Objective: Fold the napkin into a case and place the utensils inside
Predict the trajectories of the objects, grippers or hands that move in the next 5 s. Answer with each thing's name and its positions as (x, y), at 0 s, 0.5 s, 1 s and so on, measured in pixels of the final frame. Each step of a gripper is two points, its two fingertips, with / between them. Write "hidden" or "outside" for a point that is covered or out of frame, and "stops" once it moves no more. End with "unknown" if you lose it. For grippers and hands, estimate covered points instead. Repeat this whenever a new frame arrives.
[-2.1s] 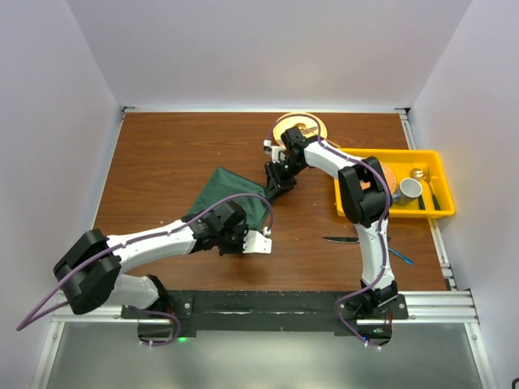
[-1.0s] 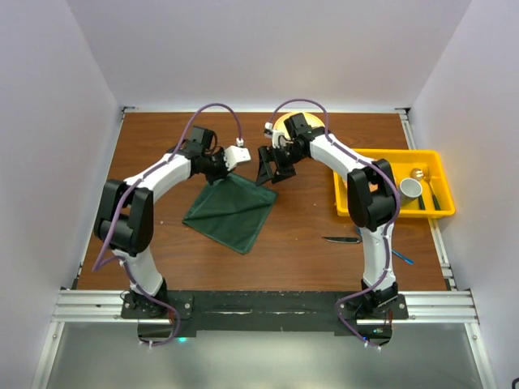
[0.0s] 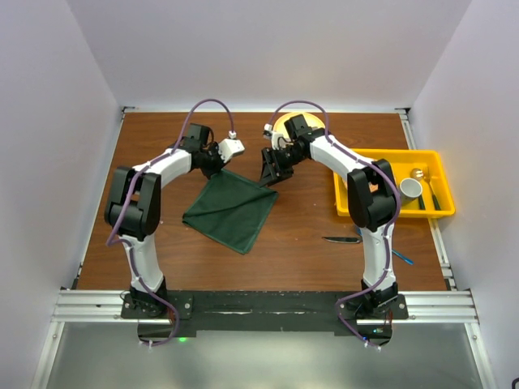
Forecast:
robot's left gripper: (219, 171)/(219, 171) (218, 169)/(218, 169) (208, 151)/(222, 169) (177, 118)/(202, 133) (209, 206)/(214, 205) (214, 210)/(216, 210) (215, 206)/(217, 206) (213, 203)/(216, 203) (211, 214)/(213, 213) (213, 211)/(215, 209) (210, 209)/(214, 208)
robot's right gripper: (260, 186)/(267, 185) (263, 188)/(268, 187) (261, 181)/(272, 179) (261, 140)/(277, 125) (244, 193)/(252, 189) (236, 209)/(241, 208) (241, 198)/(245, 198) (249, 198)/(254, 199) (250, 197)/(254, 199) (248, 192)/(255, 193) (242, 172)/(249, 170)

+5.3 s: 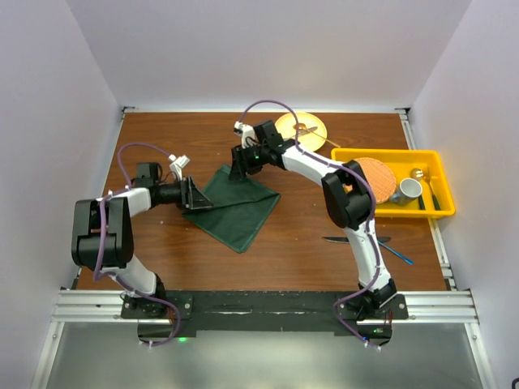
robot's right gripper: (231, 178)/(239, 174) (228, 175)/(236, 171) (230, 176)/(235, 174) (233, 176)/(234, 175) (233, 175)/(235, 173) (234, 175)/(236, 173) (234, 175)/(237, 174) (234, 177)/(237, 175) (236, 180)/(239, 177) (240, 178)/(240, 178) (245, 175)/(245, 175)

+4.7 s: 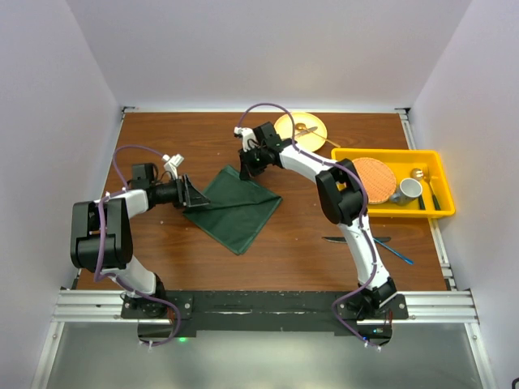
robot's left gripper: (205, 202)/(210, 201) (205, 201)/(210, 200) (205, 199)/(209, 199) (209, 198)/(211, 197) (211, 194)/(213, 194) (213, 199)/(214, 199) (213, 199)/(214, 199) (213, 200)/(214, 199) (213, 200)/(213, 199) (213, 198)/(215, 197) (219, 191)/(221, 191)
robot's right gripper: (241, 178)/(242, 177) (245, 172)/(245, 172) (247, 173)/(247, 173) (248, 172)/(248, 172) (249, 172)/(249, 172) (248, 174)/(249, 173) (226, 171)/(239, 168) (217, 200)/(228, 206) (243, 192)/(252, 201) (253, 193)/(261, 202) (256, 196)/(262, 203)

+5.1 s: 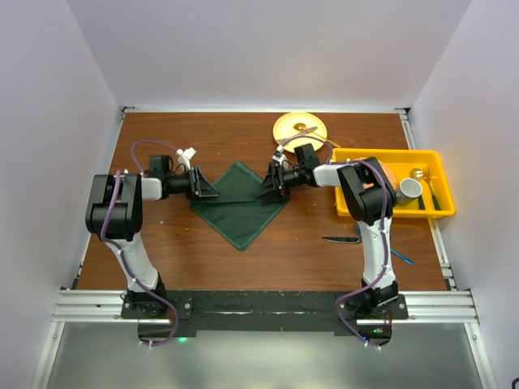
dark green napkin: (239, 205) (238, 207) (236, 210) (236, 212) (237, 222) (237, 229) stops
robot's left gripper: (218, 194)/(220, 193) (213, 202)/(215, 201) (209, 190)/(212, 189) (212, 171)/(218, 173) (220, 181)/(226, 184) (239, 186)/(244, 189) (250, 192)/(251, 193) (250, 195)/(250, 195) (251, 195)/(251, 195) (250, 194)/(251, 195) (250, 189)/(252, 192)
robot's right gripper: (256, 196)/(262, 203) (258, 204)/(263, 208) (243, 220)/(249, 223) (255, 193)/(261, 193) (259, 229)/(265, 228) (266, 196)/(276, 196) (265, 193)/(277, 193) (259, 190)/(267, 192) (258, 193)/(265, 196) stops

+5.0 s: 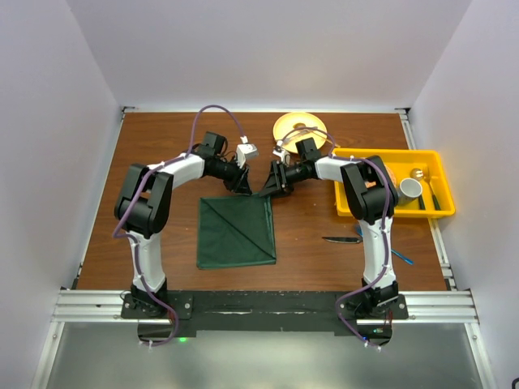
dark green napkin: (236, 231) (236, 231) (236, 231) (236, 231) (236, 233) (235, 235) (240, 235) (246, 235) (246, 226) (240, 190) (235, 166)
robot's left gripper: (250, 189)/(252, 192) (250, 192)/(252, 194) (255, 192)/(255, 192) (258, 194)/(258, 194) (223, 176)/(227, 185) (223, 194)/(224, 201) (212, 204)/(212, 206) (209, 212)/(210, 214) (209, 221)/(209, 221) (203, 172)/(203, 172) (194, 145)/(194, 145)
robot's right gripper: (260, 196)/(265, 199) (260, 197)/(265, 199) (260, 197)/(265, 200) (263, 201)/(263, 201) (262, 202)/(262, 201) (260, 200)/(260, 200) (260, 198)/(261, 198) (260, 194)/(260, 194) (260, 194)/(260, 194) (263, 164)/(264, 163) (261, 133)/(261, 133)

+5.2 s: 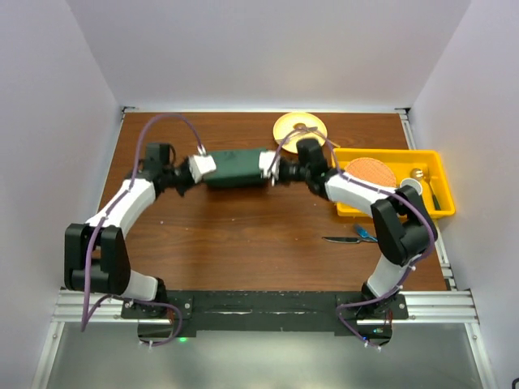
dark green napkin: (236, 168) (236, 199) (238, 208) (237, 210) (238, 212) stops
robot's left gripper: (200, 182)/(200, 182) (201, 229)/(201, 229) (202, 237)/(202, 237) (199, 229)/(197, 240) (195, 239)/(194, 248) (212, 232)/(212, 232) (205, 240)/(205, 240) (209, 206)/(210, 211) (217, 227)/(218, 231) (213, 236)/(213, 240) (215, 236)/(215, 239)
robot's right gripper: (263, 174)/(263, 173) (264, 222)/(264, 222) (266, 239)/(266, 238) (267, 243)/(263, 237) (276, 252)/(263, 232) (261, 213)/(264, 205) (259, 238)/(264, 233) (264, 203)/(271, 198) (269, 185)/(282, 183) (270, 183)/(278, 184) (270, 186)/(274, 187)

